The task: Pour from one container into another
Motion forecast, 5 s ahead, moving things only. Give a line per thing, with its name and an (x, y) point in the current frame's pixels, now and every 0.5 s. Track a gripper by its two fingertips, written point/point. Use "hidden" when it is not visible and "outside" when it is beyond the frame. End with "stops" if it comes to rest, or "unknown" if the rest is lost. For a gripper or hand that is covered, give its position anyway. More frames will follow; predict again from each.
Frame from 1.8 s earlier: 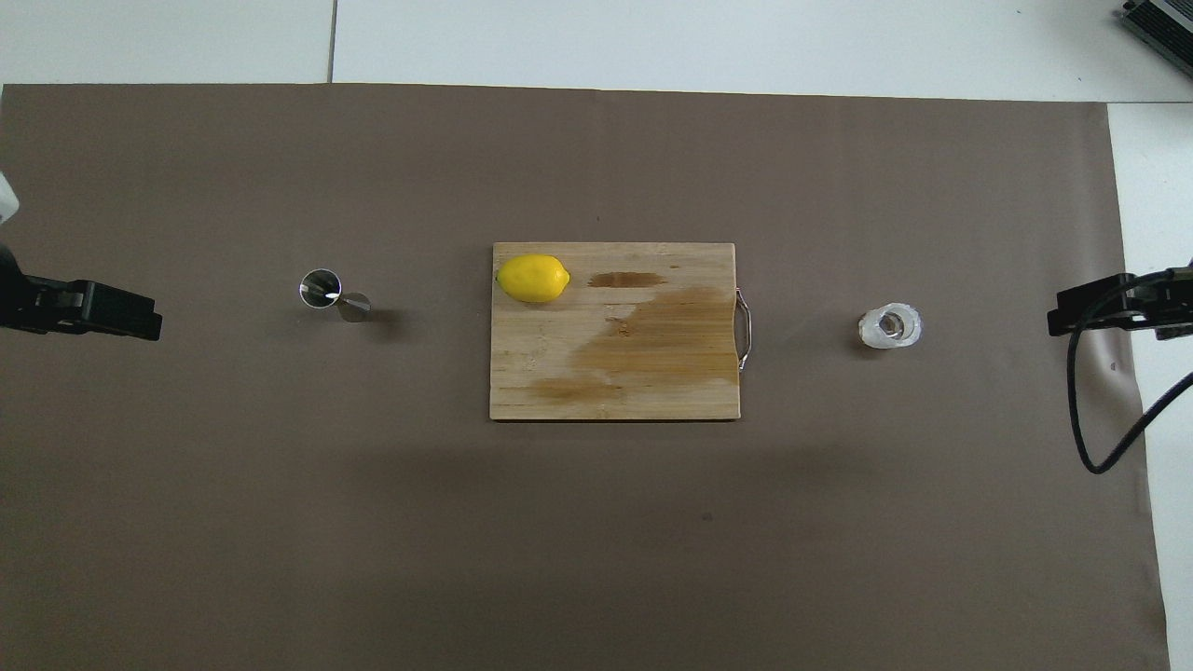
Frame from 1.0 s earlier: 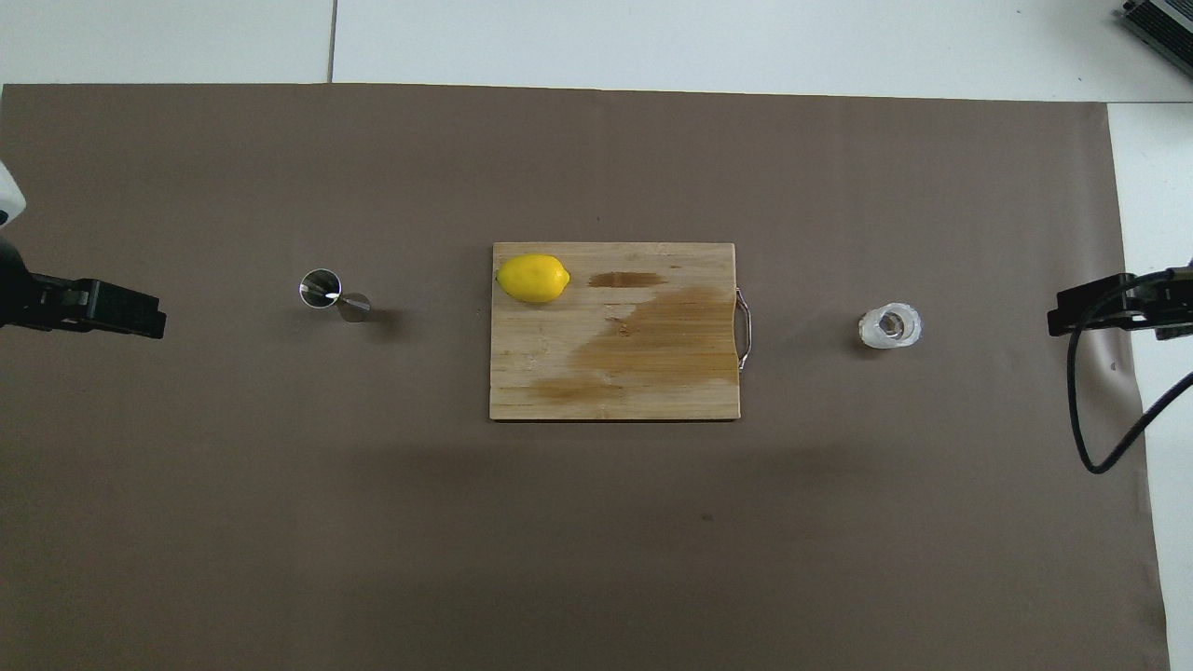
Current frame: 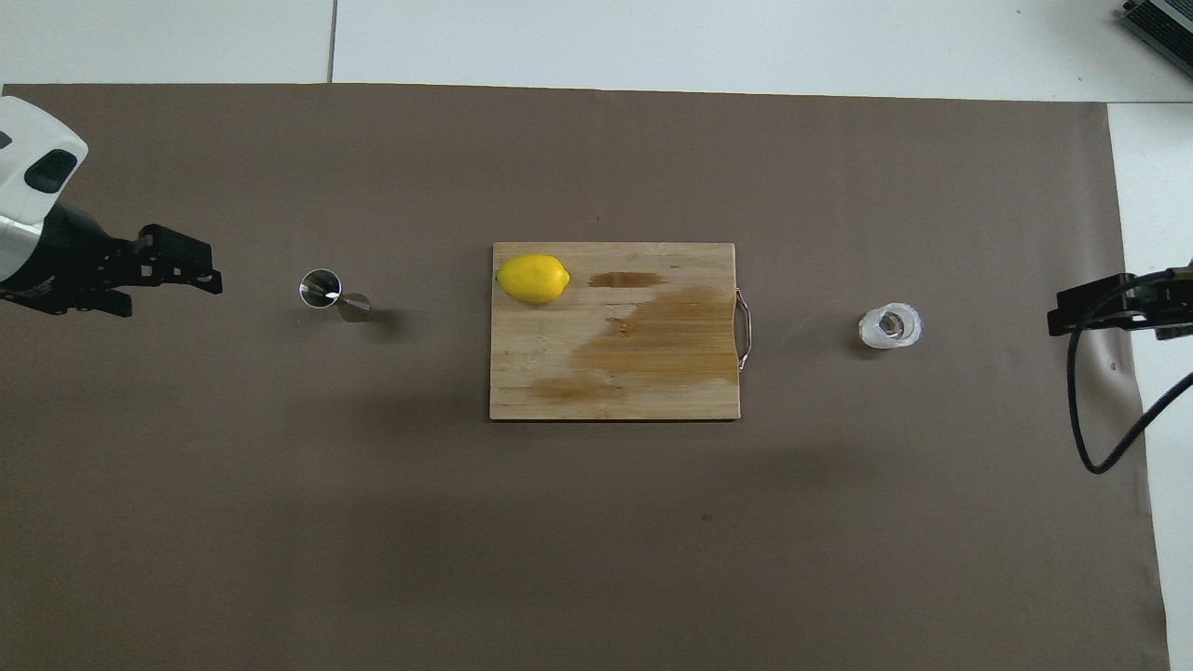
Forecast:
robot's left gripper: (211, 283)/(125, 304) (224, 255)/(166, 309) (243, 257)/(225, 332) (268, 264)/(279, 337) (284, 272)/(309, 335) (312, 265)/(340, 327) (309, 266)/(337, 327) (305, 265)/(335, 326) (309, 265)/(338, 320) (318, 265)/(345, 315) (319, 267)/(343, 311)

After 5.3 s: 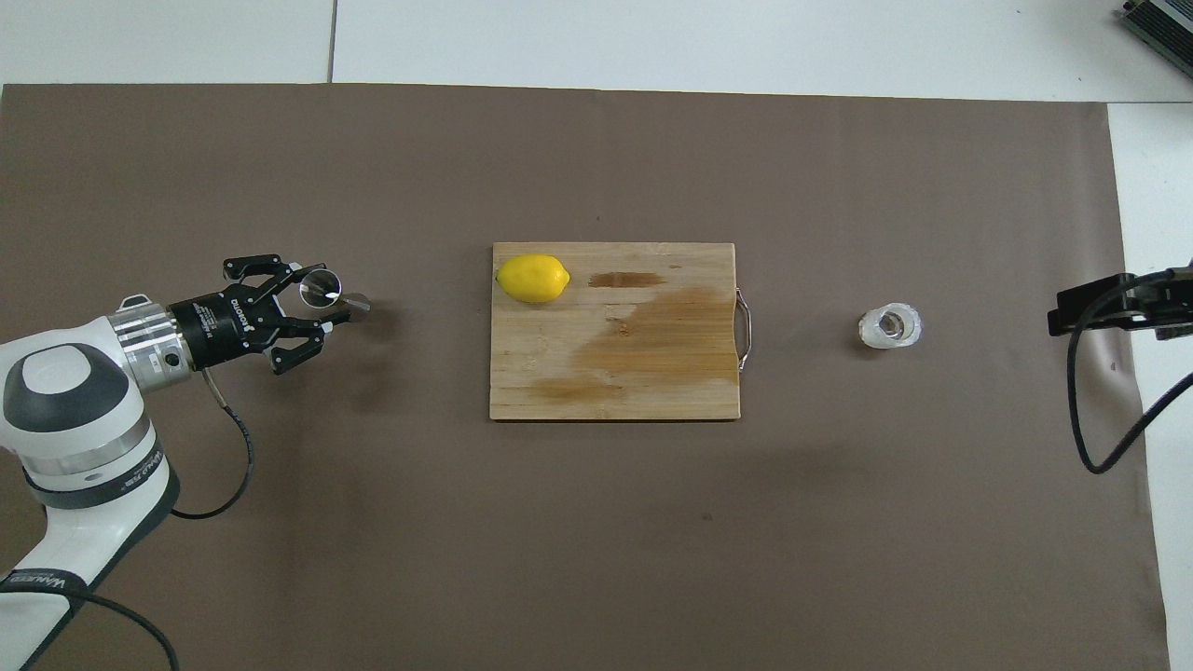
metal jigger: (334, 295) (335, 295) (339, 286) (457, 278) (539, 297) (593, 313) (602, 317) (642, 314) (657, 314) stops
robot's left gripper: (325, 272)/(342, 303) (325, 270)/(342, 301) (350, 254)/(366, 287) (444, 250)/(461, 285) (539, 274)/(564, 306) (595, 295)/(620, 325) (637, 288)/(662, 317) (647, 290)/(672, 319) (649, 293)/(673, 322) (642, 288)/(674, 327) (631, 276)/(676, 332)

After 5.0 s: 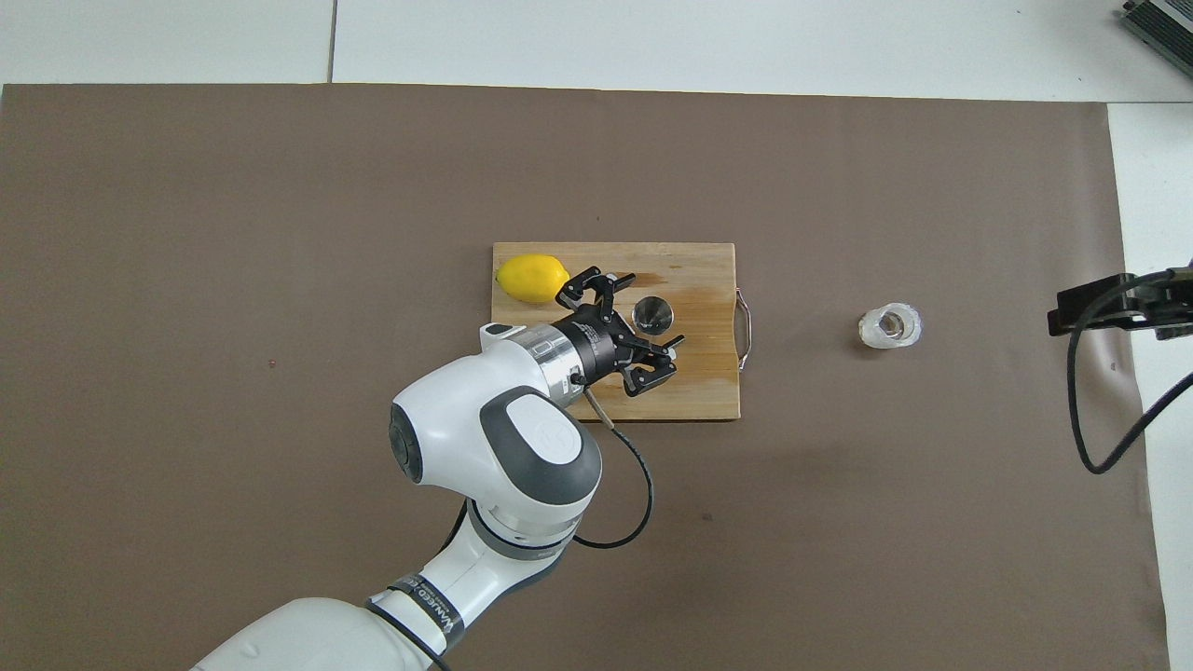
robot's left gripper: (630, 278)/(676, 334) (638, 242)/(689, 305) (608, 201)/(649, 276) (564, 205)/(574, 287) (457, 210)/(437, 290) (352, 230)/(299, 291) (267, 272)/(189, 295) (195, 300)/(98, 312) (155, 311)/(51, 322) (161, 321)/(57, 329) (153, 330)/(48, 338)
robot's right gripper: (1160, 326)/(1058, 323) (1160, 326)/(1058, 323) (1160, 326)/(1059, 323) outside/(1117, 330) outside/(1150, 358) (1126, 316)/(1109, 390) (1039, 293)/(1031, 361) (926, 284)/(915, 343) (898, 301)/(892, 359) (875, 311)/(872, 348) (866, 311)/(866, 344)

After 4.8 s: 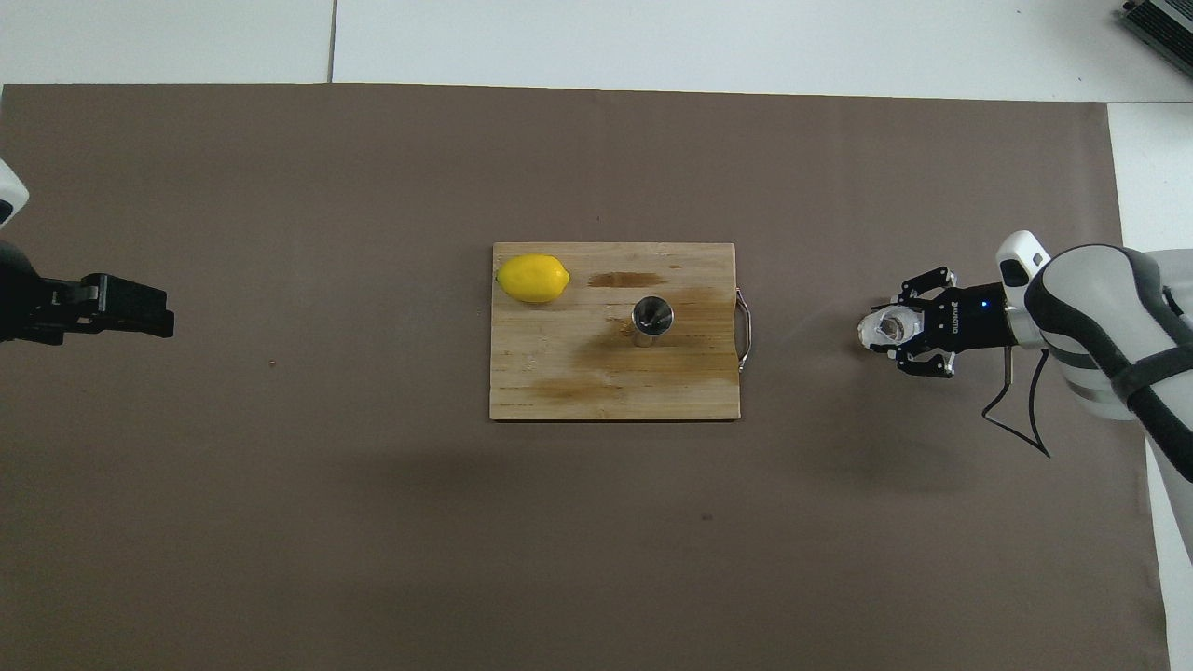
small clear glass: (887, 328) (855, 302) (809, 289) (741, 303) (711, 302) (698, 300) hidden hidden hidden hidden hidden
robot's right gripper: (875, 312)/(873, 344) (853, 298)/(852, 331) (793, 277)/(789, 314) (729, 295)/(725, 334) (713, 282)/(710, 323) (704, 274)/(702, 314) (689, 277)/(688, 317) (683, 282)/(684, 322) (689, 287)/(691, 327) stops

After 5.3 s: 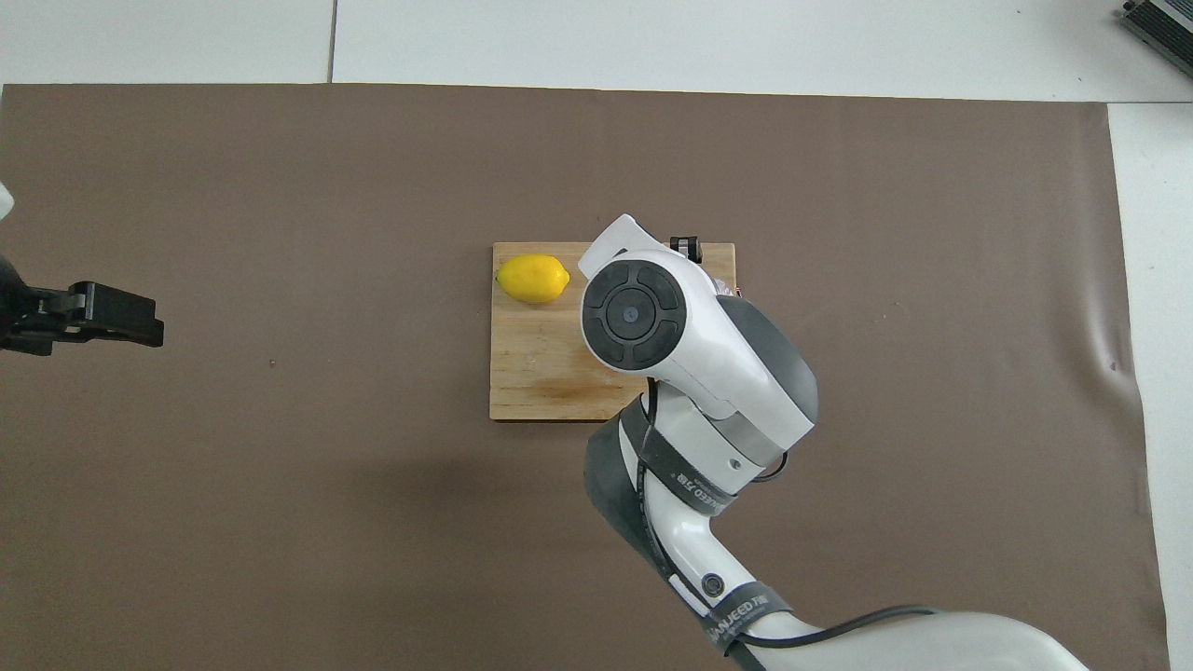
small clear glass: hidden hidden hidden hidden (775, 235) (855, 283) (880, 325) stops
robot's right gripper: (695, 281)/(695, 321) (695, 278)/(692, 318) (682, 263)/(674, 304) (720, 241)/(704, 282) (786, 226)/(767, 262) (848, 272)/(836, 307) (870, 309)/(862, 343) (880, 314)/(872, 348) (871, 310)/(862, 349) (878, 289)/(863, 352) (905, 305)/(879, 366)

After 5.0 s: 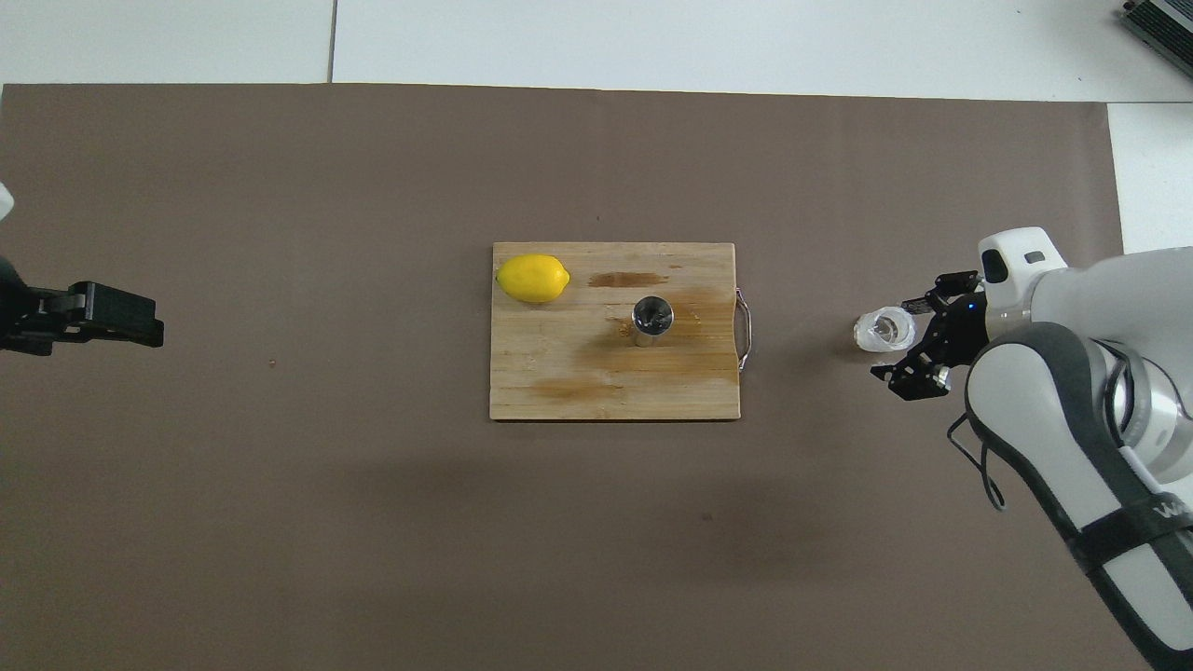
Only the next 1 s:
robot's right gripper: (906, 308)/(879, 368) (915, 355)/(865, 396) (983, 366)/(908, 386)

